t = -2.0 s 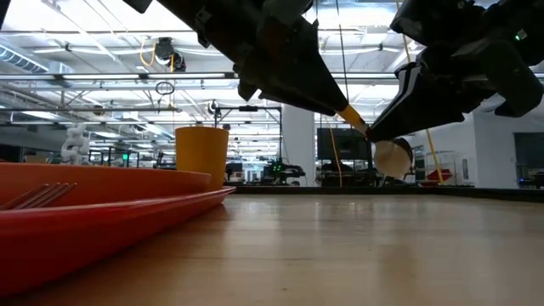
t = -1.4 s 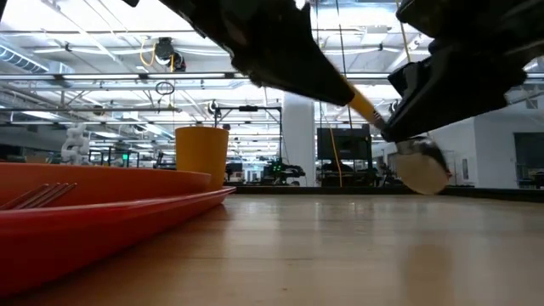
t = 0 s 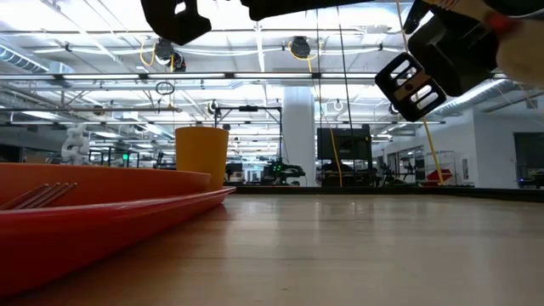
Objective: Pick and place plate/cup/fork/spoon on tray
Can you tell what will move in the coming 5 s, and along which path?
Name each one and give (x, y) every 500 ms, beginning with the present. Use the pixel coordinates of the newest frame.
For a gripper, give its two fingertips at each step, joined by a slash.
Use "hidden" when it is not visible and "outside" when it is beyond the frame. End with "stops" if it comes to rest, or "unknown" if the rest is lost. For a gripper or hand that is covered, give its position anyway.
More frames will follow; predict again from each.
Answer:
metal spoon with yellow handle: (491, 34) (486, 38) (466, 56) (433, 78) (399, 99) (386, 112) (379, 121) (373, 129) (375, 129) (377, 128) (309, 110)
robot's left gripper: outside outside (382, 8)/(382, 16) (315, 48)/(318, 53) outside (325, 31)/(338, 4) (335, 85)/(346, 74) (319, 109)/(328, 108) (321, 114)/(326, 114) (322, 113)/(325, 114) (258, 76)/(257, 70)
robot's right gripper: (484, 20)/(443, 55) (470, 31)/(453, 45) (445, 50)/(442, 52) (449, 43)/(448, 44) (411, 115)/(410, 116) (399, 151)/(399, 151) (387, 146)/(387, 146) (382, 143)/(382, 143) (381, 140)/(380, 140) (382, 140)/(380, 139) (461, 35)/(433, 52)

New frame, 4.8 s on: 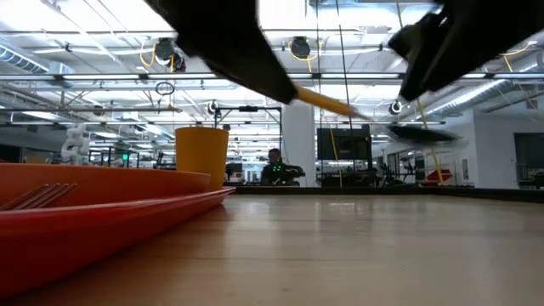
metal spoon with yellow handle: (364, 116) (198, 97) (32, 79) hidden hidden hidden hidden hidden hidden hidden hidden
robot's left gripper: (299, 99)/(300, 96) outside outside outside outside outside outside outside outside outside outside
robot's right gripper: (423, 95)/(406, 101) outside outside outside/(444, 8) outside/(424, 14) outside/(422, 10) outside outside outside outside outside

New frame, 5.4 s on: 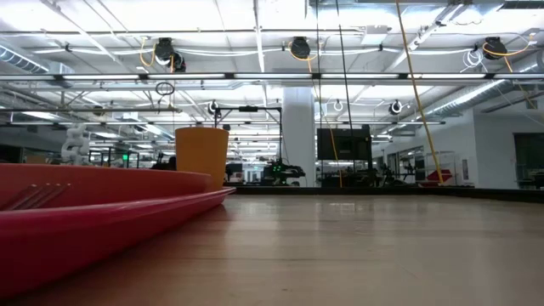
robot's left gripper: outside (289, 0)/(289, 0) (277, 37)/(277, 36) (196, 15)/(196, 15) (148, 8)/(147, 7) (132, 23)/(131, 23) (131, 22)/(131, 22) (112, 31)/(111, 31) (109, 35)/(109, 35) (115, 36)/(114, 35) (118, 38)/(117, 37)
robot's right gripper: outside outside (457, 36)/(457, 36) (435, 67)/(435, 67) (437, 62)/(437, 62) (428, 79)/(428, 79) (414, 76)/(414, 76) (415, 79)/(415, 79) (416, 78)/(416, 78) (416, 66)/(416, 66) (422, 75)/(422, 75)

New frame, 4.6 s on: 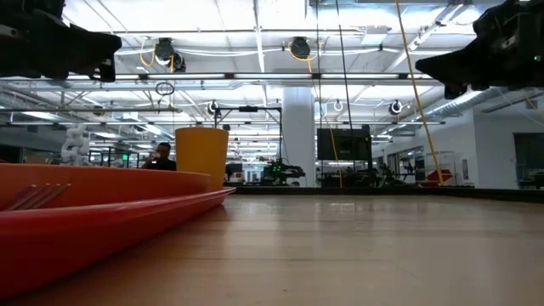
robot's left gripper: (117, 38)/(116, 37) (118, 38)/(118, 38) (133, 48)/(132, 48) (144, 65)/(144, 65) (148, 67)/(147, 66) (136, 56)/(135, 55) (124, 50)/(124, 50) (124, 63)/(122, 63) (124, 68)/(122, 68) stops
robot's right gripper: (417, 69)/(417, 69) (423, 77)/(423, 77) stops

